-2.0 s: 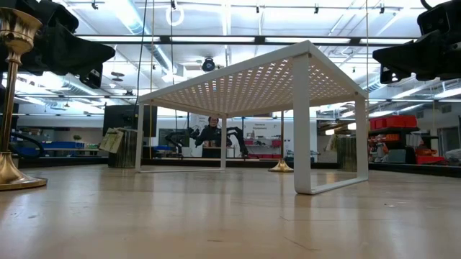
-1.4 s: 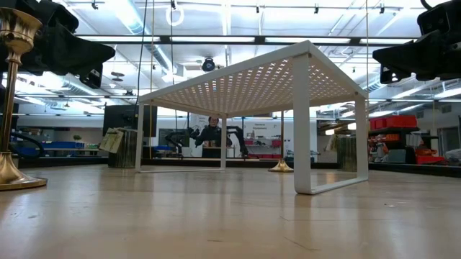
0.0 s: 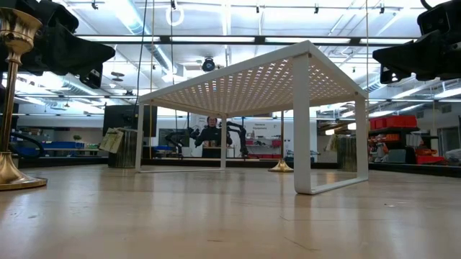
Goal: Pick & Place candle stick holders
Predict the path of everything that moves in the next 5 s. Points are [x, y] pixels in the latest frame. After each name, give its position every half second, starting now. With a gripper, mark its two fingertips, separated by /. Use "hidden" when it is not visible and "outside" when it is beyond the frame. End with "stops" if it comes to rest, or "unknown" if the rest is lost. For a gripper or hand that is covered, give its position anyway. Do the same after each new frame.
robot's right gripper: [376, 55]/[375, 56] [376, 55]/[375, 56] [376, 55]/[375, 56] [376, 55]/[375, 56] [376, 55]/[374, 56] [376, 55]/[375, 55] [376, 54]/[375, 55] [373, 36]/[372, 37] outside/[371, 1] outside outside

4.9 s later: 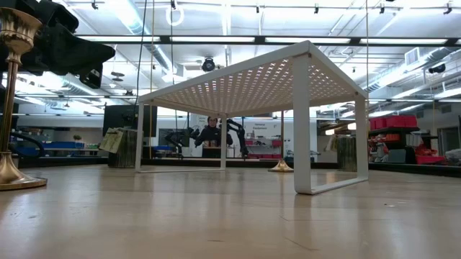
robot's right gripper: outside outside outside outside outside outside [342, 17]/[342, 17] [340, 36]/[340, 37] [339, 42]/[339, 42] [344, 53]/[346, 54] [340, 71]/[348, 74]

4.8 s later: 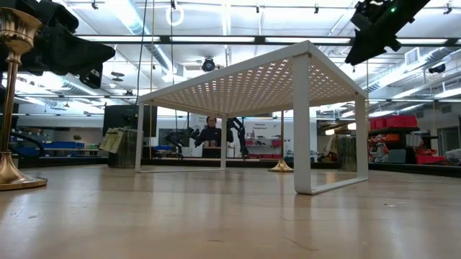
robot's right gripper: [343, 64]/[349, 66] [334, 80]/[347, 84] [333, 92]/[350, 95] [335, 113]/[353, 113] [337, 126]/[354, 124] [341, 128]/[361, 125] [344, 128]/[364, 126] [342, 130]/[363, 128] [338, 136]/[358, 134] [338, 136]/[358, 133] [339, 145]/[358, 141]

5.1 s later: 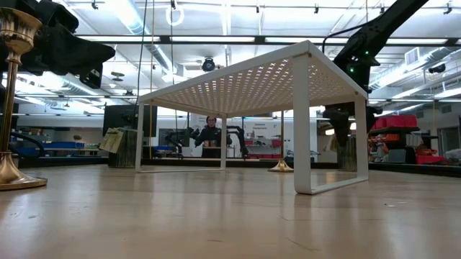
ribbed silver candle holder with tag: [351, 153] [351, 153] [351, 153] [351, 153] [355, 150] [356, 139] [351, 123] [347, 105] [343, 88] [341, 74] [339, 66]
robot's right gripper: [339, 146]/[358, 142] [339, 147]/[358, 143] [339, 147]/[358, 143] [339, 147]/[358, 143] [345, 145]/[362, 142] [344, 130]/[361, 127] [340, 113]/[356, 111] [330, 90]/[346, 90] [332, 78]/[345, 80] [331, 64]/[341, 70] [330, 53]/[334, 63]

